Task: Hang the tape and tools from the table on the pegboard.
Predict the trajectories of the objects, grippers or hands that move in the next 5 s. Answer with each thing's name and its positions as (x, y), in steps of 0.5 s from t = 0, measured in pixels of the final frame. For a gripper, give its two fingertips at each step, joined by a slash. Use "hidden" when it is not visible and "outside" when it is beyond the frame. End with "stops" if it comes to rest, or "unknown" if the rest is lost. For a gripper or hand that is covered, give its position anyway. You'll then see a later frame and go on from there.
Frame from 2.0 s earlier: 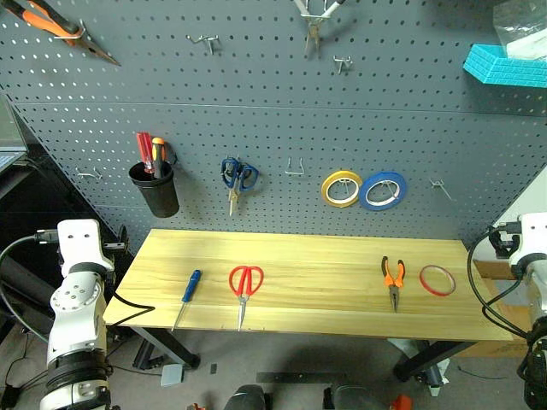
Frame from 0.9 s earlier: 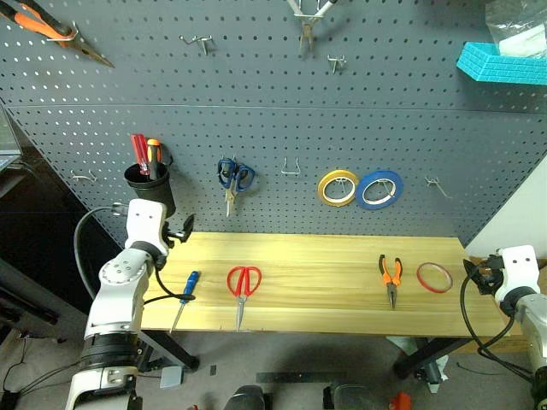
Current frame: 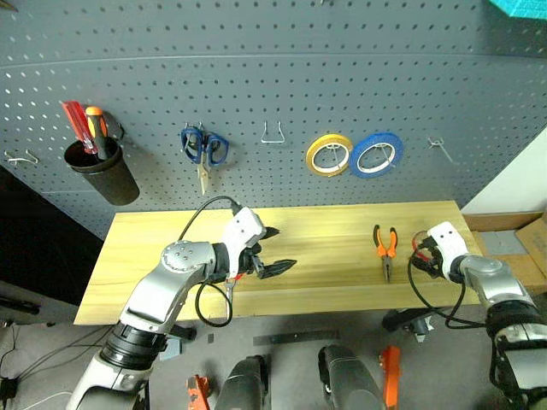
red tape roll: (428, 246) (433, 243) (432, 245) (471, 213) (471, 145) (448, 147) (439, 146) (439, 143) (437, 143) (433, 140) (431, 141)
orange and black pliers: (386, 251) (391, 248) (391, 249) (390, 245) (391, 245) (391, 245) (388, 242) (386, 241) (385, 241) (370, 230) (309, 130)
left gripper: (280, 231)/(297, 261) (299, 233)/(313, 267) (310, 234)/(322, 272) (334, 208)/(350, 248) (353, 188)/(369, 227) (334, 191)/(345, 231) (292, 202)/(300, 239) (292, 207)/(299, 243) (286, 210)/(294, 246) (262, 206)/(277, 238) (221, 181)/(248, 204)
right gripper: (411, 259)/(436, 242) (413, 258)/(438, 242) (421, 259)/(432, 252) (449, 225)/(459, 222) (446, 157)/(457, 155) (416, 178)/(449, 170) (378, 221)/(413, 218) (376, 233)/(404, 230) (380, 237)/(395, 235) (364, 230)/(376, 228) (307, 145)/(321, 141)

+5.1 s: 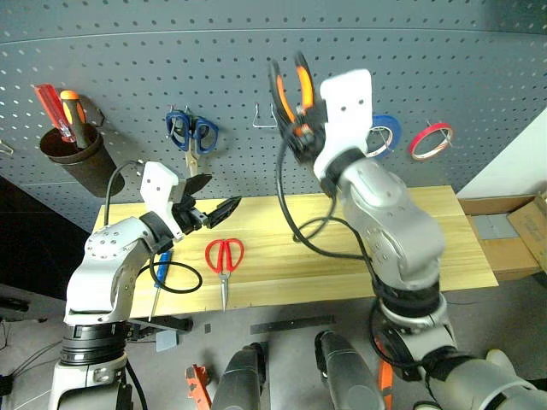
orange and black pliers: (295, 106) (249, 50) (262, 58) (264, 61) (269, 94) (273, 104) stops
red-handled scissors: (224, 267) (227, 266) (227, 265) (228, 264) (229, 264) (229, 264) (228, 264) (228, 264) (226, 262) (215, 234) (204, 207)
left gripper: (212, 175)/(242, 196) (214, 155)/(244, 176) (235, 143)/(267, 166) (235, 143)/(266, 166) (235, 144)/(266, 167) (231, 163)/(261, 183) (212, 239)/(244, 247) (215, 266)/(239, 269) (220, 267)/(229, 269) (207, 241)/(217, 243) (193, 215)/(205, 217)
right gripper: (294, 124)/(308, 120) (248, 74)/(262, 69) (259, 83)/(272, 79) (260, 85)/(273, 80) (260, 113)/(277, 108) (253, 136)/(288, 124) (264, 234)/(289, 204) (262, 268)/(282, 229) (271, 269)/(289, 231) (284, 253)/(301, 214) (297, 237)/(314, 196)

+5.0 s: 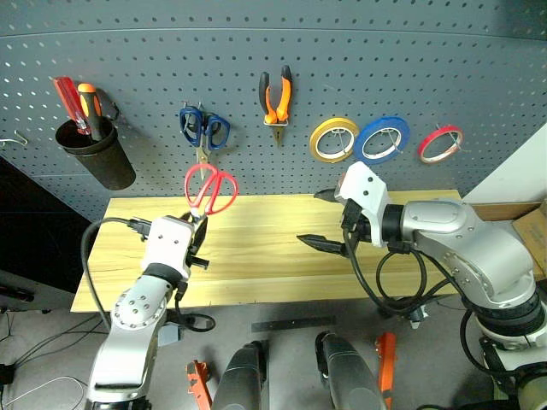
red tape roll: (440, 143) (441, 143) (441, 143) (441, 143) (441, 143) (439, 143) (438, 143) (439, 143) (439, 144) (437, 148) (425, 161)
orange and black pliers: (276, 105) (277, 105) (277, 105) (276, 105) (277, 104) (274, 103) (274, 103) (275, 104) (277, 105) (278, 109) (277, 126)
red-handled scissors: (204, 207) (195, 155) (204, 158) (199, 144) (201, 141) (199, 140) (199, 140) (200, 140) (200, 140) (204, 143) (209, 157)
blue-handled screwdriver: hidden (166, 274) hidden hidden (166, 272) (168, 267) (177, 229) (105, 136) (47, 61) hidden (101, 159)
left gripper: (193, 215)/(205, 217) (182, 166)/(196, 170) (195, 170)/(207, 173) (163, 213)/(200, 222) (144, 256)/(176, 259) (162, 253)/(176, 254) (170, 214)/(183, 214) (88, 115)/(106, 114) (26, 45)/(52, 42) (55, 77)/(106, 75) (143, 101)/(194, 113)
right gripper: (297, 237)/(314, 196) (297, 215)/(316, 173) (291, 205)/(311, 163) (267, 229)/(287, 190) (236, 259)/(256, 224) (231, 248)/(249, 210) (220, 231)/(242, 183) (215, 203)/(237, 154) (210, 181)/(233, 130) (227, 182)/(250, 134) (298, 201)/(325, 167)

